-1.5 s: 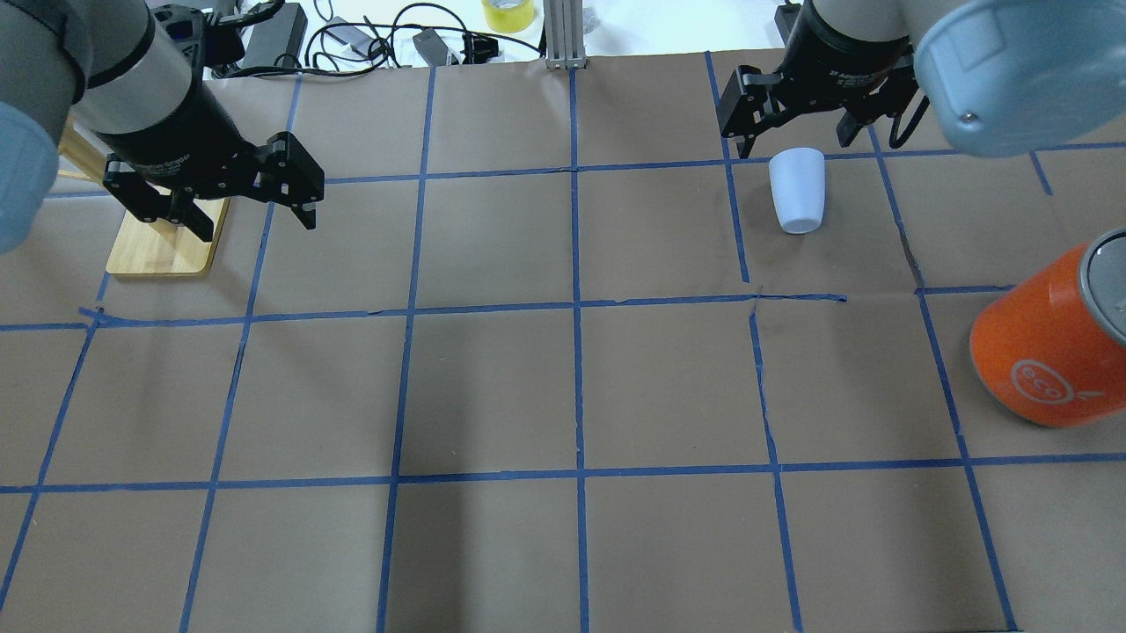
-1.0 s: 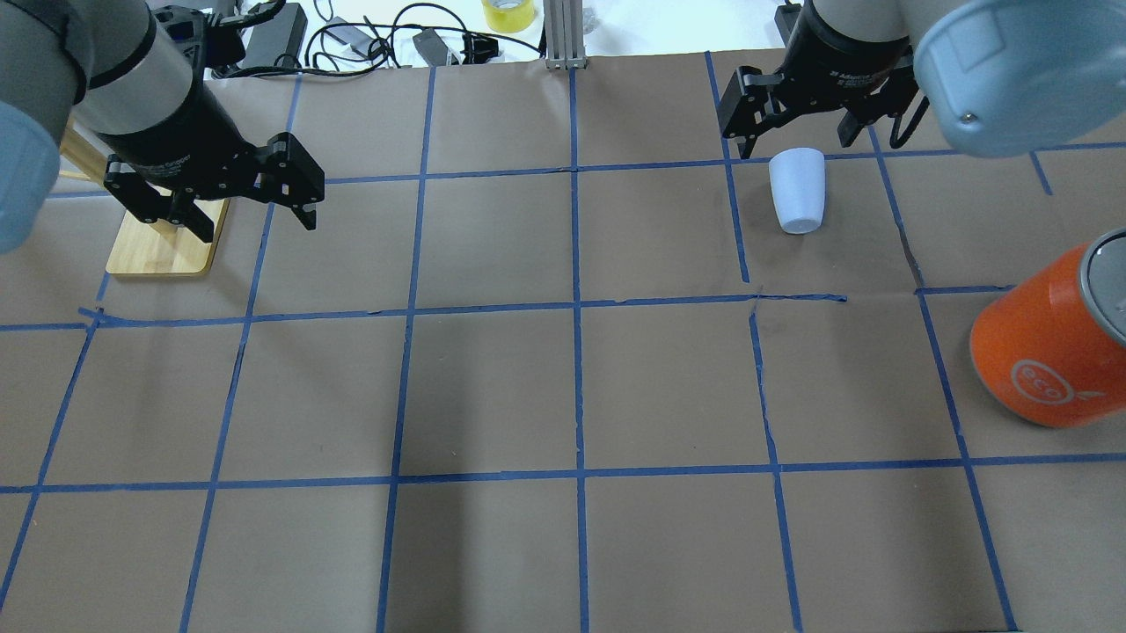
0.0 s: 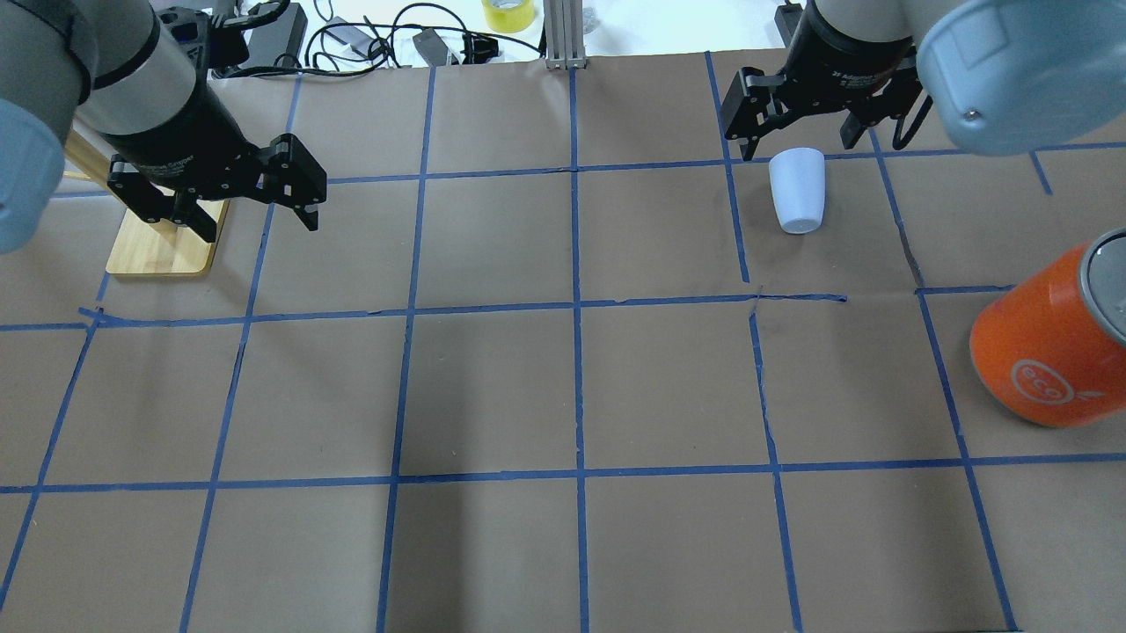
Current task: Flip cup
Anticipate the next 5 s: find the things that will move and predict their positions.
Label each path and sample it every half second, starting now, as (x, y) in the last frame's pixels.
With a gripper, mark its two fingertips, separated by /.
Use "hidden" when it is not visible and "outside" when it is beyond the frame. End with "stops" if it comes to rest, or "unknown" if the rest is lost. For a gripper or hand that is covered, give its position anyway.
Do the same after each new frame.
pale blue cup: (797, 190) (797, 190) (797, 190) (797, 190) (797, 190) (797, 190) (797, 190) (797, 190) (802, 192) (761, 194) (718, 196)
robot's right gripper: (749, 151)/(842, 140) (749, 150)/(842, 141) (750, 150)/(843, 140) (751, 148)/(843, 138) (752, 123)/(844, 115) (780, 85)/(865, 78) (786, 116)/(855, 108) (794, 163)/(855, 160) (783, 182)/(841, 181) (779, 191)/(831, 189) (760, 187)/(807, 182)

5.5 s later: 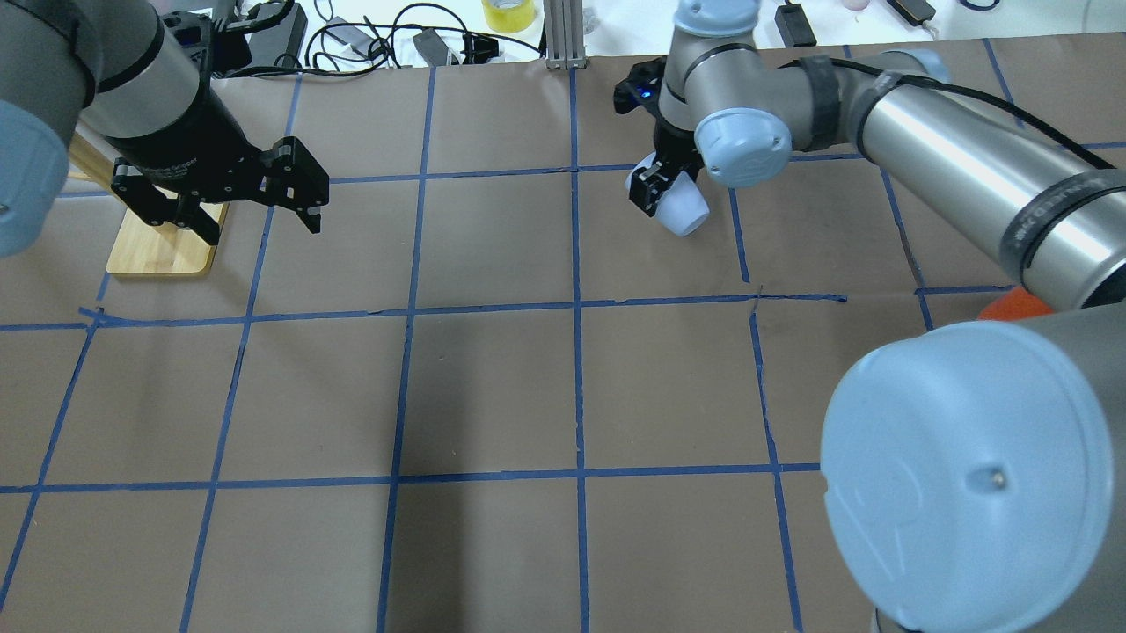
pale blue cup: (670, 199) (570, 218) (528, 240) (527, 257) stops
robot's left gripper: (220, 237)/(313, 226) (220, 237)/(313, 226) (220, 237)/(313, 226) (219, 237)/(312, 225) (216, 233)/(309, 222) (252, 208)/(338, 183) (294, 198)/(362, 156) (385, 212)/(432, 162) (426, 209)/(461, 161) (447, 209)/(473, 167) (448, 223)/(469, 188)
robot's right gripper: (647, 209)/(683, 180) (563, 242)/(571, 196) (528, 261)/(522, 215) (533, 277)/(527, 229) (545, 265)/(541, 208) (583, 245)/(606, 186) (618, 198)/(680, 156) (705, 144)/(792, 123) (770, 110)/(865, 104) (795, 113)/(894, 110) (797, 139)/(897, 140)

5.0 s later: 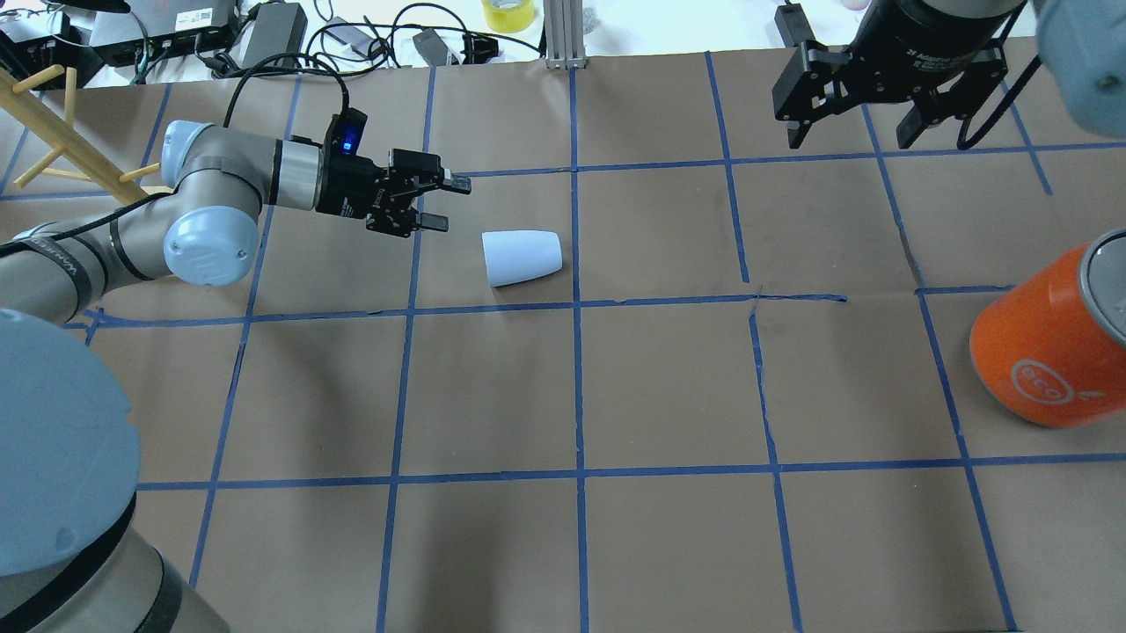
pale blue cup: (523, 257) (523, 257) (523, 257) (523, 257) (522, 256) (521, 255) (521, 254) (521, 256) (525, 250) (525, 243) (523, 230)
robot's left gripper: (448, 223)/(469, 187) (466, 237)/(481, 201) (477, 252)/(489, 214) (495, 255)/(508, 214) (494, 247)/(507, 207) (490, 240)/(505, 202) (490, 248)/(506, 211) (498, 246)/(509, 218) (504, 233)/(507, 224) (505, 226)/(506, 223) (503, 216)/(504, 214)

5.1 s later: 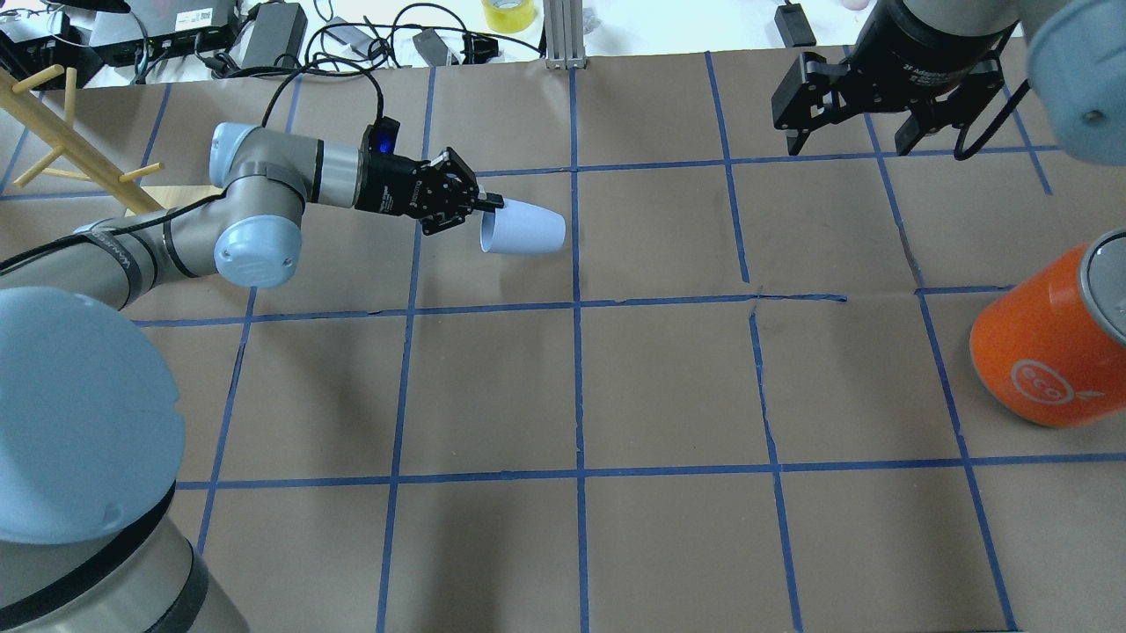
pale blue cup: (523, 227) (468, 213) (367, 213) (303, 214) (293, 220) stops
robot's left gripper: (501, 206)/(502, 204) (472, 189)/(474, 187) (367, 189)/(369, 188) (301, 195)/(303, 194) (299, 203)/(301, 203) (293, 209)/(295, 209) (284, 212)/(294, 213) (258, 199)/(308, 205) (251, 190)/(316, 191) (263, 202)/(344, 195) (261, 223)/(352, 221)

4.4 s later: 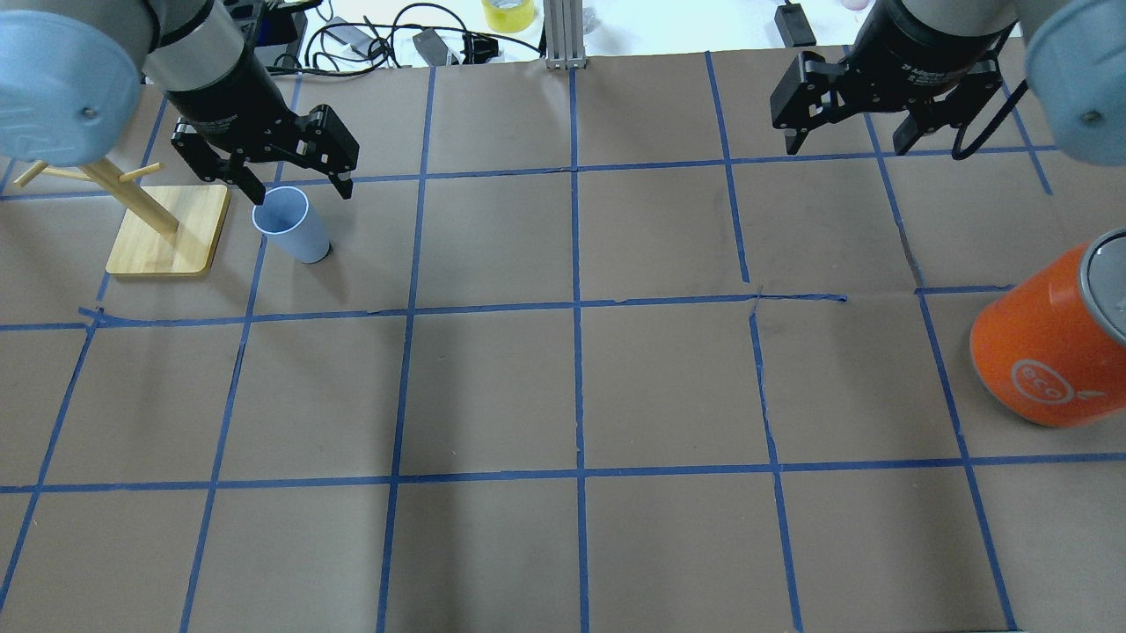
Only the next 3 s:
robot's left gripper: (266, 199)/(345, 192) (261, 224)/(351, 221) (243, 206)/(335, 202) stops

